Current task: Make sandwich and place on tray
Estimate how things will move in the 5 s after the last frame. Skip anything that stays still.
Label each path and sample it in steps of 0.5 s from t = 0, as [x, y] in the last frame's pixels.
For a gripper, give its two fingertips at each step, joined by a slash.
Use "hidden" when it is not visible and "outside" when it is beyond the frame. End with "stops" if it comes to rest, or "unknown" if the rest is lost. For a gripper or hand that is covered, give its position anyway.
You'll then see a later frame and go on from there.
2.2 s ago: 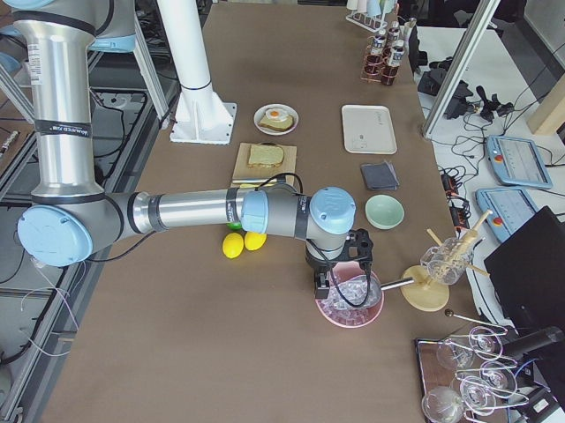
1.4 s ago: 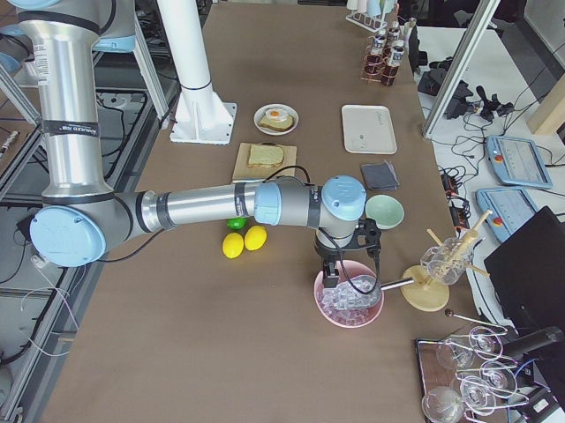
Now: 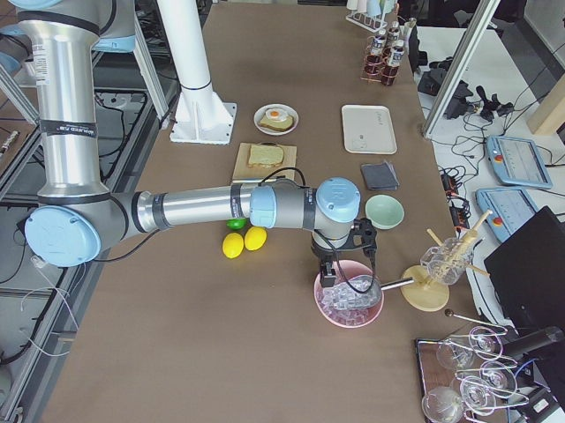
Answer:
robot's left gripper: outside outside outside outside outside outside outside outside [339, 10]/[340, 14] [327, 28]/[328, 30] [322, 37]/[323, 38]
robot's right gripper: [320, 250]/[324, 281] [318, 251]/[322, 282] [317, 252]/[321, 283] [316, 254]/[320, 285] [315, 254]/[320, 285] [316, 251]/[320, 282] [317, 247]/[322, 278] [343, 211]/[349, 240] [345, 165]/[352, 191] [337, 142]/[340, 167] [325, 134]/[327, 158]

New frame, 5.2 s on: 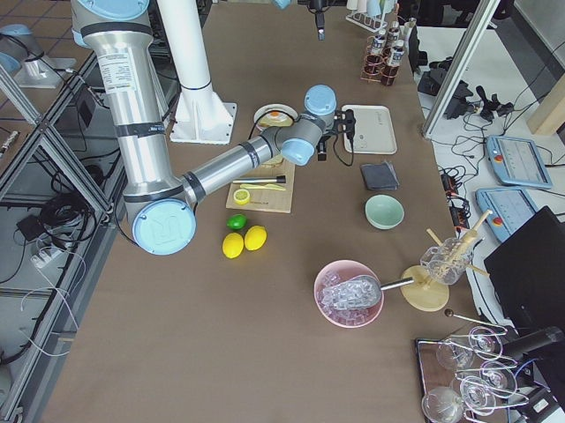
robot's left gripper: [320, 39]/[321, 41] [319, 42]/[320, 44] [313, 59]/[313, 63] [306, 67]/[306, 71] [292, 65]/[292, 66] [274, 58]/[274, 57] stops
robot's right gripper: [320, 132]/[321, 156] [303, 131]/[303, 153] [290, 129]/[291, 151] [283, 137]/[283, 158] [277, 141]/[277, 162] [274, 145]/[274, 165] [268, 147]/[269, 167] [263, 153]/[264, 171] [263, 160]/[264, 170] [264, 162]/[264, 164] [267, 150]/[267, 153]

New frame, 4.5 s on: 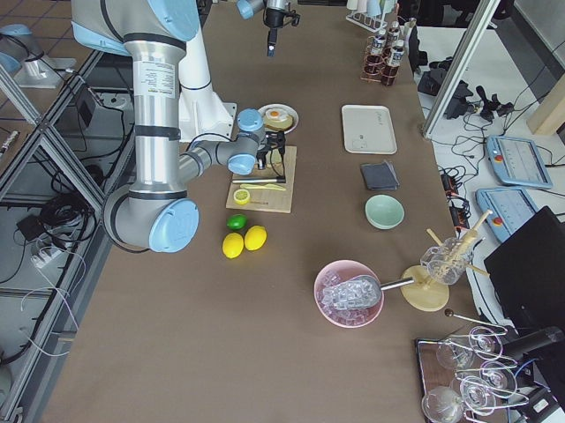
plain bread slice: [266, 156] hidden hidden hidden [282, 111] [281, 110] [280, 109] [279, 110] stops
robot's right gripper: [264, 163]/[264, 165] [267, 151]/[267, 154] [272, 134]/[272, 135] [276, 122]/[276, 124] [275, 114]/[274, 115] [273, 112]/[272, 114] [273, 112]/[272, 113] [274, 116]/[273, 118] [274, 119]/[274, 120] [277, 110]/[274, 124] [284, 104]/[281, 125]

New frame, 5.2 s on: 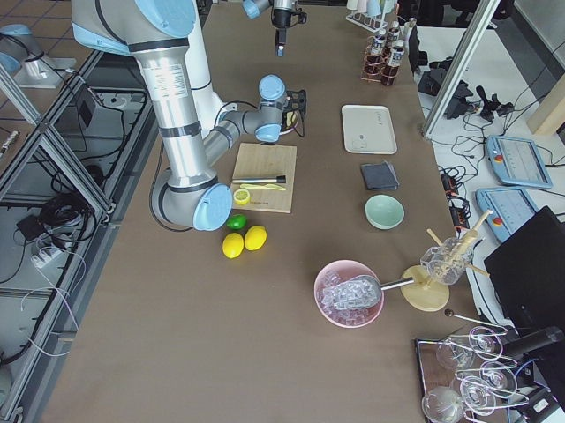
robot's left gripper: [278, 57]/[279, 57] [283, 61]/[284, 62] [283, 71]/[282, 74] [280, 82]/[279, 84] [279, 93]/[278, 95] [282, 99]/[281, 101] [282, 103]/[282, 105] [282, 105]/[281, 107] stops
robot's right gripper: [285, 105]/[285, 126] [288, 98]/[290, 120] [294, 96]/[297, 119] [293, 96]/[297, 119] [294, 98]/[298, 121] stops

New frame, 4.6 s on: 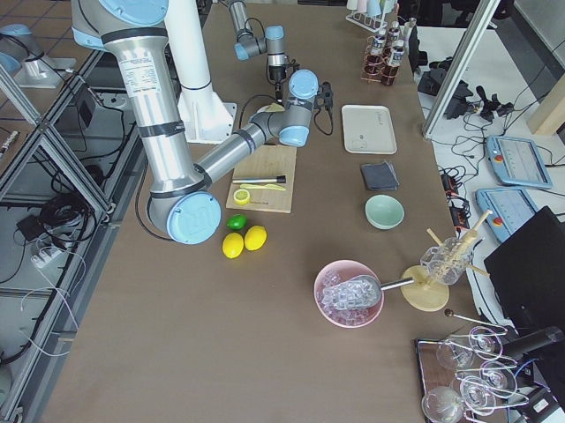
plain bread slice: [277, 114] [278, 112] [280, 109] [293, 106] [314, 106] [335, 107] [350, 108] [365, 110] [375, 112] [373, 115] [371, 118]
round white plate: [276, 119] [277, 117] [279, 115] [292, 111] [312, 112] [332, 112] [348, 114] [363, 116] [373, 118] [371, 121] [368, 124]
bread slice with fried egg: hidden hidden hidden hidden hidden [333, 113] [348, 115] [364, 116] [374, 118] [371, 121] [369, 124]
robot's left gripper: [280, 108]/[280, 108] [280, 107]/[280, 107] [282, 104]/[282, 104] [299, 99]/[299, 100] [315, 96]/[315, 96] [323, 98]/[323, 98] [339, 100]/[340, 100] [354, 101]/[355, 101] [355, 107]/[355, 107] [352, 111]/[352, 111] [351, 112]/[351, 112]
robot's right gripper: [296, 100]/[300, 123] [297, 100]/[300, 124] [296, 98]/[300, 122] [297, 97]/[300, 120] [304, 99]/[307, 122] [319, 100]/[321, 124] [329, 99]/[329, 124] [338, 99]/[337, 124] [348, 101]/[345, 125] stops

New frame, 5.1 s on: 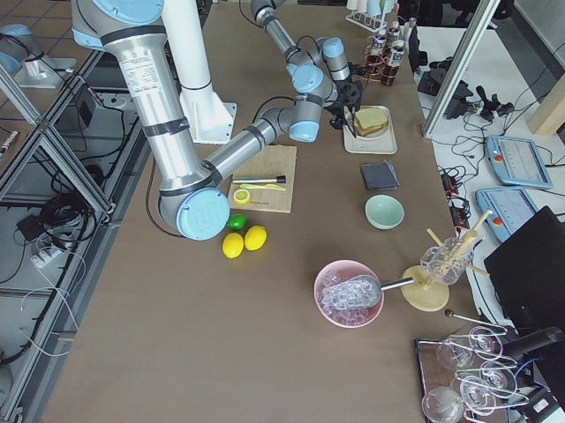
robot's left gripper: [351, 112]/[351, 113] [349, 111]/[354, 113] [351, 106]/[359, 109] [343, 96]/[354, 99] [333, 74]/[343, 77] [330, 59]/[340, 63] [333, 46]/[340, 52] [331, 26]/[336, 34] [328, 4]/[330, 14] outside outside
robot's right gripper: [349, 99]/[346, 124] [348, 98]/[345, 123] [348, 98]/[345, 122] [348, 97]/[344, 121] [347, 96]/[344, 120] [357, 106]/[355, 132] [369, 143]/[370, 168] [360, 188]/[364, 213] [342, 224]/[351, 251] [316, 252]/[324, 282] [294, 273]/[298, 305]

